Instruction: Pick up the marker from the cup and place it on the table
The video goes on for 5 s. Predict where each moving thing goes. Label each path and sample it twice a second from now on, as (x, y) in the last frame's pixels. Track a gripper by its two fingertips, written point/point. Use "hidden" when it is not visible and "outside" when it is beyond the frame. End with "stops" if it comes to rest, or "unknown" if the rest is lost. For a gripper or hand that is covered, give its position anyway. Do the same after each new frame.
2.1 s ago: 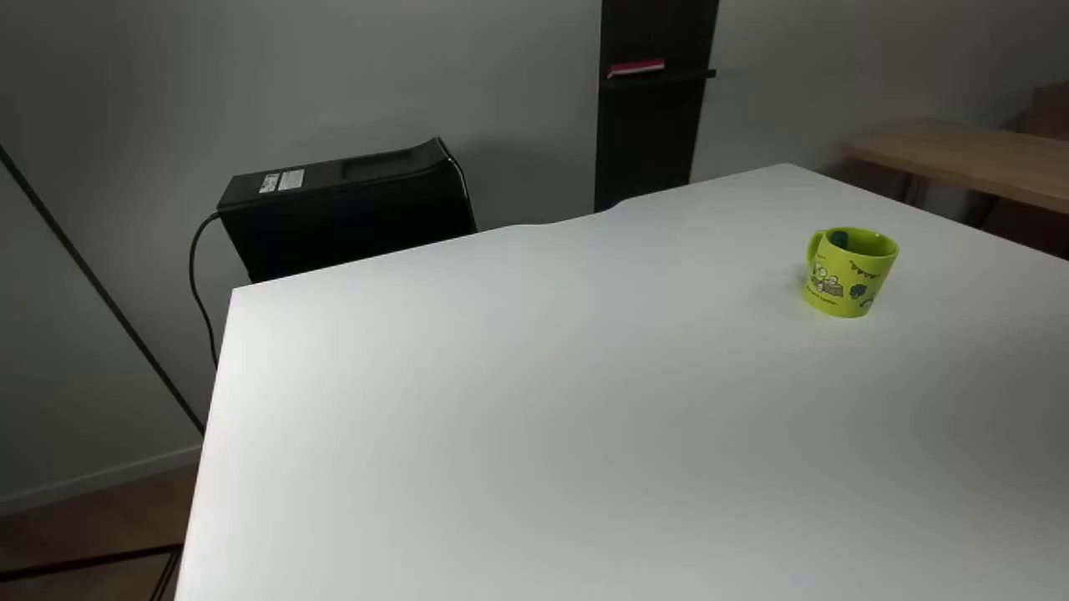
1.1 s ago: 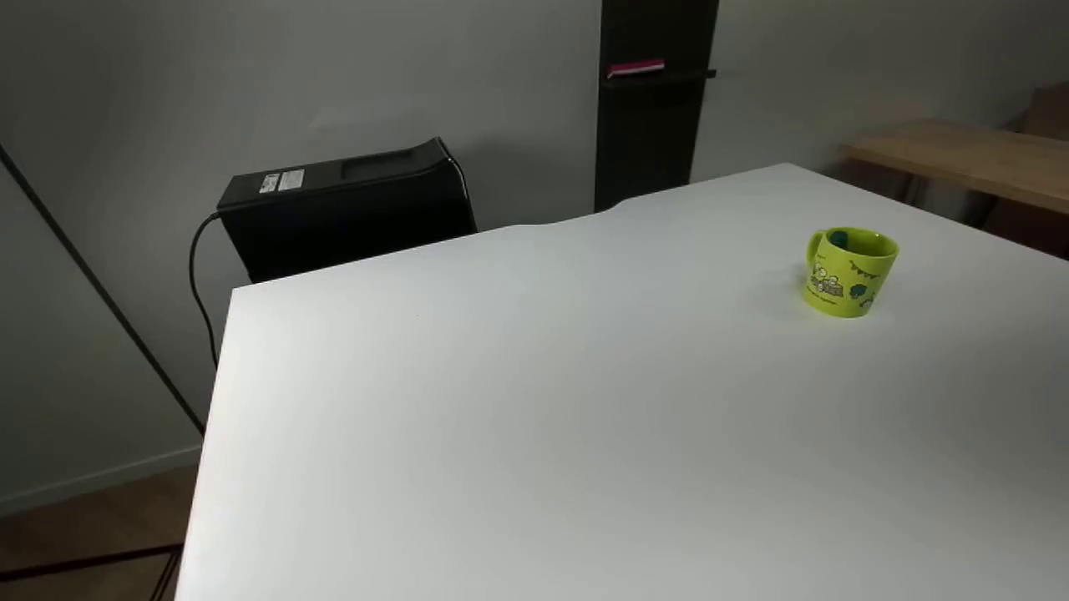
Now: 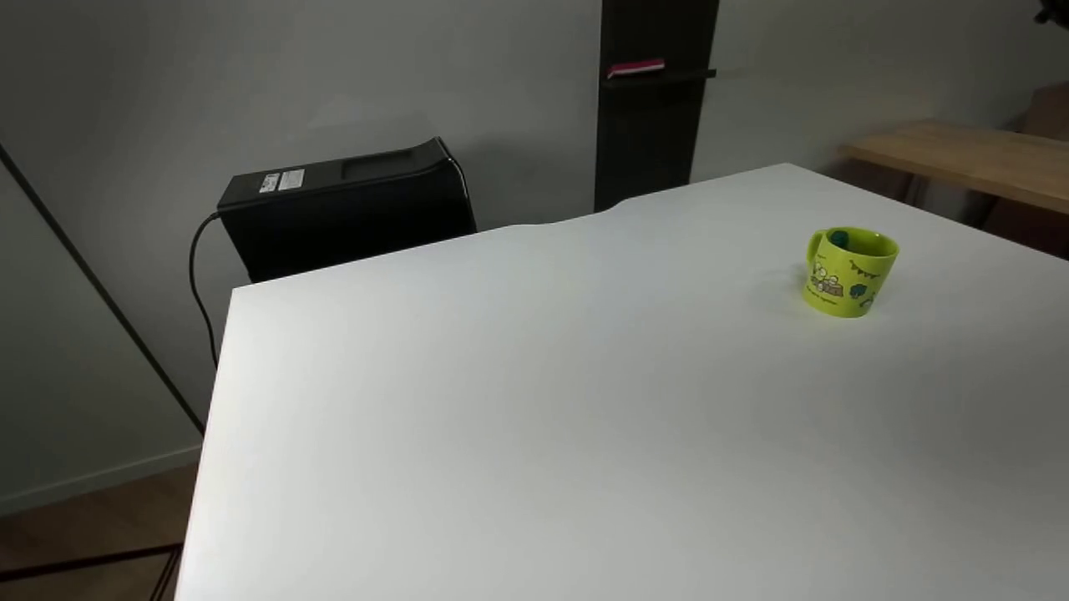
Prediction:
gripper: outside outside (973, 340)/(1048, 422) (911, 310)/(955, 377) (891, 288)/(919, 348) (894, 284)/(919, 343) (895, 276)/(919, 333) (914, 222)/(927, 273) (927, 176)/(938, 221) (892, 157)/(910, 195) (849, 180)/(867, 215)

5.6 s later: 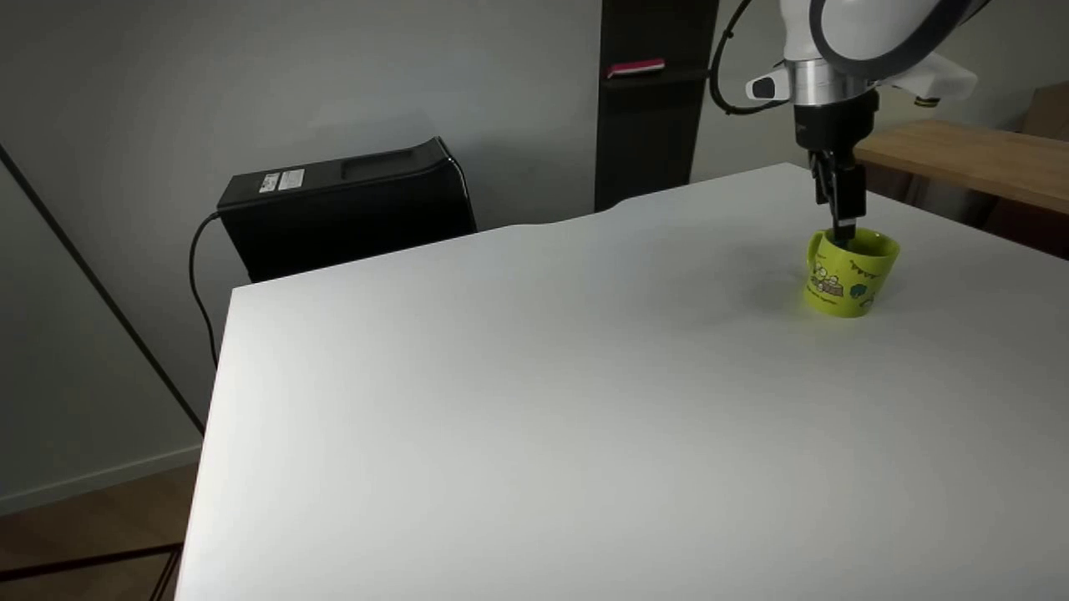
green marker: (845, 269) (845, 269) (845, 269) (845, 269) (845, 269) (845, 269) (844, 268) (844, 265) (846, 251) (847, 224) (827, 197)
gripper: (825, 203)/(843, 238) (833, 208)/(849, 242) (845, 209)/(861, 243) (851, 207)/(867, 241) (850, 202)/(866, 236) (844, 205)/(858, 238) (828, 212)/(843, 244) (829, 223)/(836, 239) (836, 225)/(840, 233) (835, 194)/(837, 202) (826, 153)/(828, 161)

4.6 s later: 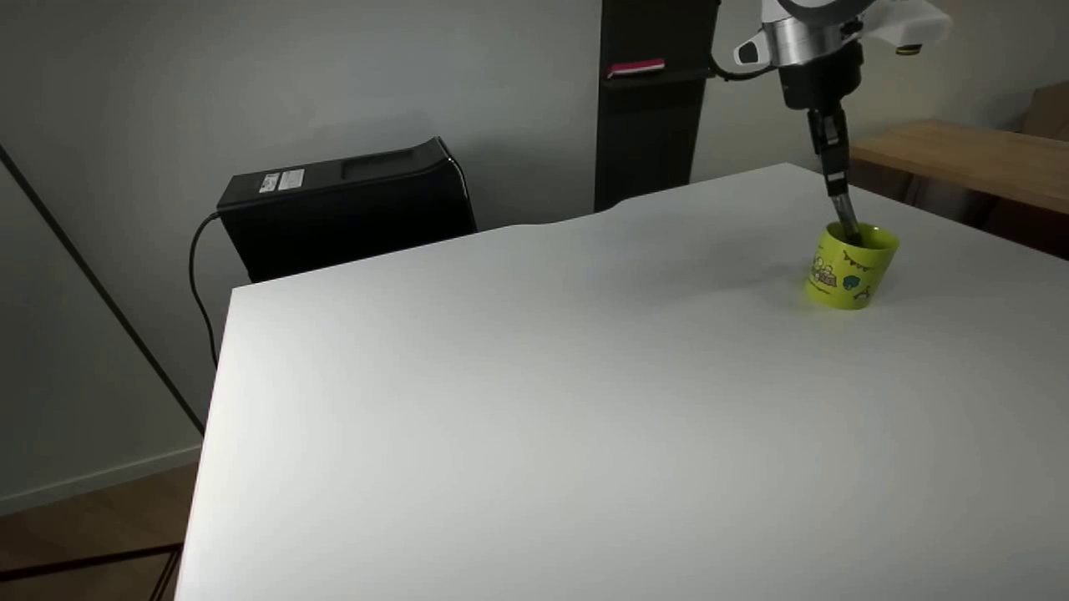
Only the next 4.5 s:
green marker: (847, 219) (822, 192) (794, 173) (752, 208) (727, 243) (703, 279) (697, 295) (682, 312) (676, 321) (680, 328)
gripper: (835, 185)/(837, 192) (822, 147)/(824, 155) (781, 131)/(783, 140) (736, 175)/(738, 184) (691, 227)/(693, 238) (669, 262)/(671, 273) (669, 272)/(671, 284) (666, 278)/(669, 305) (637, 241)/(637, 291) (625, 207)/(599, 256)

